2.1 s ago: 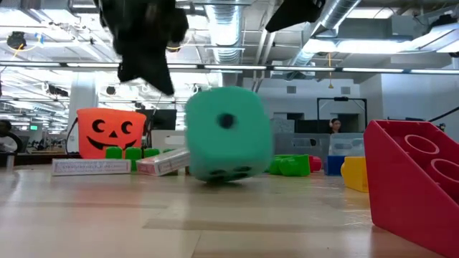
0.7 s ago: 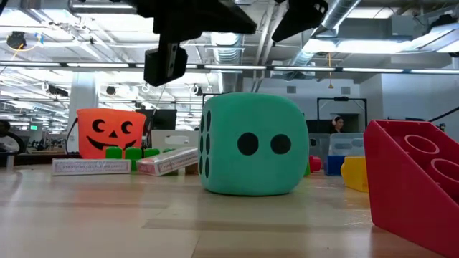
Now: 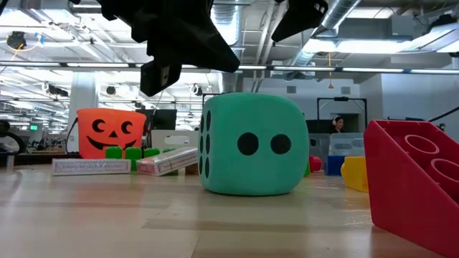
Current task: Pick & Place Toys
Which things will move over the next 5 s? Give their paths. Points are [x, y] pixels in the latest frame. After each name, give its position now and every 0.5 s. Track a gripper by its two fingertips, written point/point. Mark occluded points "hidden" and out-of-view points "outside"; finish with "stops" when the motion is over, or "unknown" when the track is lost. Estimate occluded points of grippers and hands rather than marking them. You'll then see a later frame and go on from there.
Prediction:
teal foam die: [254, 144] [254, 144] [250, 140] [235, 139] [221, 137] [209, 137] [208, 142] [208, 146] [209, 146] [214, 146] [219, 146]
robot's left gripper: [235, 69]/[235, 69] [240, 91]/[240, 91] [226, 113]/[226, 113] [225, 123]/[225, 123] [200, 127]/[200, 127] [180, 113]/[180, 113] [182, 110]/[182, 110] [172, 64]/[172, 64] [160, 129]/[160, 129] [171, 141]/[171, 141] [178, 140]/[178, 140]
robot's right gripper: [275, 2]/[274, 40] [274, 2]/[274, 40] [274, 1]/[274, 40] [276, 1]/[275, 39] [286, 8]/[282, 44] [286, 8]/[282, 44] [288, 21]/[286, 49] outside/[285, 32] [290, 11]/[287, 40] [291, 9]/[288, 40] [293, 7]/[289, 40]

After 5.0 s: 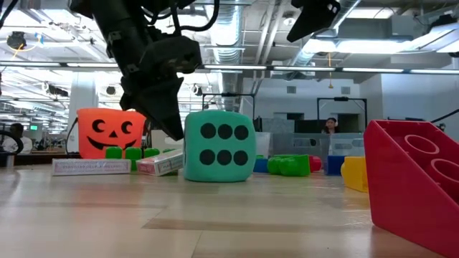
teal foam die: [219, 146] [229, 146] [229, 146] [229, 146] [229, 146] [229, 146] [229, 146] [229, 146] [227, 146] [225, 146] [218, 146]
robot's left gripper: [178, 140]/[178, 140] [193, 134]/[193, 134] [164, 141]/[164, 141] outside outside [209, 12]/[209, 12] outside outside outside stops
robot's right gripper: [293, 7]/[289, 40] [293, 7]/[289, 40] outside/[303, 24] outside/[332, 42] [343, 71]/[333, 94] [335, 89]/[317, 107] [308, 75]/[297, 101] [269, 91]/[264, 112] [255, 115]/[257, 128] [255, 124]/[255, 135] [238, 122]/[232, 132]

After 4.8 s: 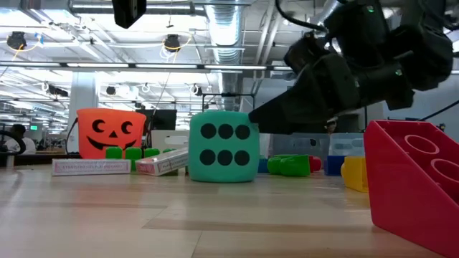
teal foam die: [224, 146] [215, 145] [209, 145] [179, 145] [179, 145] [179, 145] [183, 144] [190, 144] [195, 143] stops
robot's left gripper: outside outside outside outside [161, 49]/[161, 49] [149, 116]/[149, 116] [136, 120]/[136, 120] [172, 111]/[172, 111] [161, 117]/[161, 117] [146, 119]/[146, 119] [149, 103]/[149, 103]
robot's right gripper: [248, 118]/[243, 129] [238, 121]/[229, 133] [243, 122]/[232, 134] [235, 115]/[230, 125] [230, 101]/[224, 120] [230, 104]/[225, 123] [231, 108]/[226, 127] [232, 112]/[227, 129] [234, 135]/[235, 146] [233, 145]/[241, 153] [242, 155]/[248, 161]

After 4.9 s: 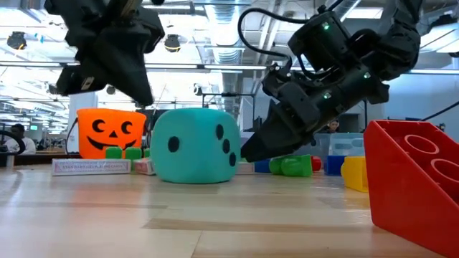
teal foam die: [195, 145] [196, 145] [200, 145] [212, 145] [212, 145] [212, 145] [212, 145] [213, 145] [214, 145] [225, 146] [227, 146]
green toy block: [291, 166] [291, 166] [301, 166] [310, 165] stops
robot's left gripper: [148, 107]/[148, 107] [135, 132]/[135, 132] [162, 148]/[162, 148] [172, 140]/[172, 140] [168, 143]/[168, 143] [163, 143]/[163, 143] [171, 138]/[171, 138] [171, 138]/[171, 138] [174, 136]/[174, 136] [189, 129]/[189, 129] [190, 129]/[190, 129]
robot's right gripper: [241, 155]/[247, 161] [249, 161]/[255, 167] [258, 174]/[265, 174] [263, 180]/[270, 178] [287, 183]/[279, 182] [293, 97]/[281, 121] [273, 110]/[271, 129] [285, 113]/[271, 133] [270, 115]/[263, 134] [249, 102]/[246, 124] [243, 115]/[245, 134]

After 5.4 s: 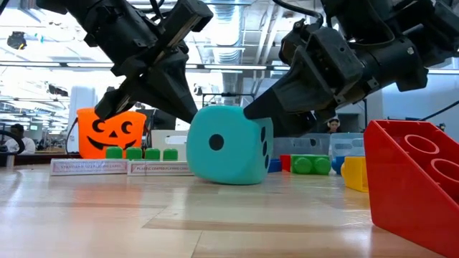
teal foam die: [229, 145] [230, 145] [232, 143] [229, 145] [226, 146] [237, 116] [248, 86] [251, 79] [241, 107] [245, 114] [247, 122]
robot's left gripper: [201, 121]/[201, 121] [201, 120]/[201, 120] [204, 119]/[204, 119] [202, 121]/[202, 121] [197, 125]/[197, 125] [188, 47]/[188, 47] outside outside outside outside outside
robot's right gripper: [244, 120]/[248, 139] [242, 118]/[248, 137] [240, 119]/[250, 143] [230, 130]/[248, 147] [227, 126]/[242, 140] [214, 78]/[228, 114] [231, 17]/[249, 42] [243, 64]/[263, 76] [233, 92]/[254, 102] [234, 92]/[257, 104] [237, 95]/[262, 107]

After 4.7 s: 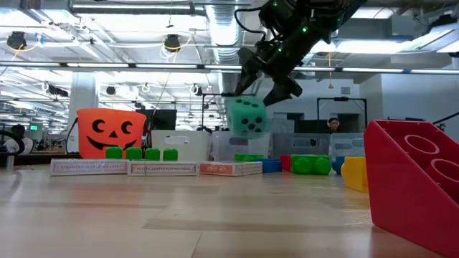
teal foam die: [247, 117] [247, 125] [247, 125] [247, 125] [244, 126] [241, 128] [229, 128] [220, 128] stops
clear plastic bin: [241, 148] [238, 148] [238, 148] [238, 148] [236, 148] [234, 148] [224, 148] [217, 148] stops
white plastic bin: [181, 147] [180, 147] [180, 147] [180, 147] [178, 147] [176, 147] [165, 147] [156, 147] stops
robot's left gripper: outside outside outside outside outside outside outside outside [133, 85]/[133, 85] [163, 129]/[163, 129] [180, 139]/[180, 139]
robot's right gripper: [236, 94]/[259, 105] [233, 87]/[257, 101] [213, 44]/[234, 62] [224, 97]/[249, 106] [229, 105]/[256, 115] [230, 100]/[255, 111] [215, 101]/[240, 116] [206, 18]/[224, 48] outside outside outside

